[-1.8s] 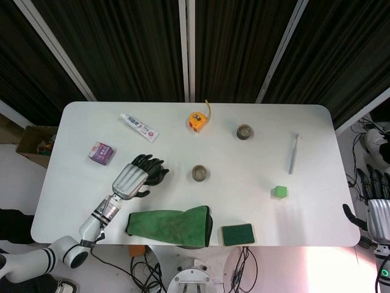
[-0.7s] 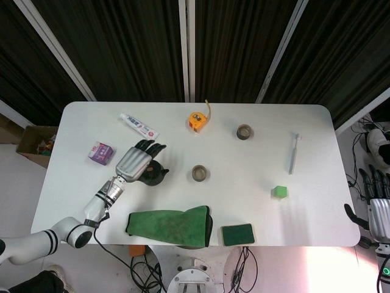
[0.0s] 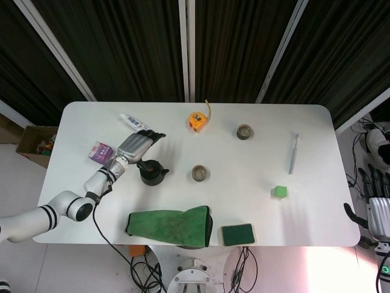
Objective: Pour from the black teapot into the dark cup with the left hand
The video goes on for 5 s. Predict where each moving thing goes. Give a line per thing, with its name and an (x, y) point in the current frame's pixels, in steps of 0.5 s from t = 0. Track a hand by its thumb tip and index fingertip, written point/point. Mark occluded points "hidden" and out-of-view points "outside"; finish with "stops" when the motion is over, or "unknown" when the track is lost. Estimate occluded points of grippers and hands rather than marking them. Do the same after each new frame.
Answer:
left robot hand: (151, 169)/(166, 136) (150, 171)/(163, 143) (152, 175)/(162, 154) (154, 178)/(161, 161) (154, 179)/(158, 163) (152, 180)/(156, 164) (152, 184)/(154, 165) (155, 186)/(155, 167) (155, 188)/(155, 169) (155, 186)/(154, 169) (165, 176)/(156, 164)

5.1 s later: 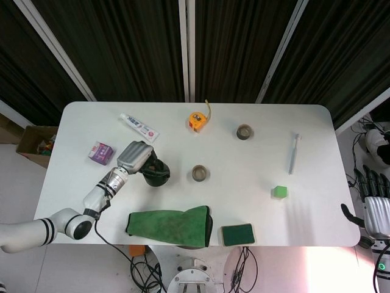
black teapot: (156, 173) (151, 172) (152, 169) (152, 167) (149, 163) (158, 164) (171, 164) (182, 163) stops
left robot hand: (168, 174)/(156, 163) (166, 175)/(155, 163) (165, 170)/(155, 161) (164, 168)/(154, 159) (163, 164)/(153, 158) (172, 165)/(163, 159) (185, 165)/(176, 158) (196, 164)/(188, 157) (199, 165)/(192, 158) (200, 166)/(193, 159) (200, 168)/(194, 160)

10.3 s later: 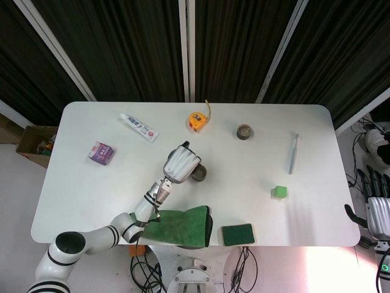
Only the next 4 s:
black teapot: (181, 162) (178, 160) (153, 160) (140, 165) (141, 169) stops
left robot hand: (197, 168)/(192, 161) (190, 159)/(181, 153) (164, 156)/(153, 151) (151, 161)/(139, 156) (151, 165)/(140, 160) (152, 168)/(141, 161) (152, 169)/(143, 159) (150, 169)/(142, 147) (146, 171)/(136, 135)
right robot hand: (346, 205)/(358, 170) (344, 205)/(356, 170) (342, 204)/(353, 168) (341, 204)/(352, 168) (341, 204)/(351, 169) (340, 204)/(350, 169) (340, 204)/(350, 168) (342, 205)/(352, 169) (344, 205)/(355, 170)

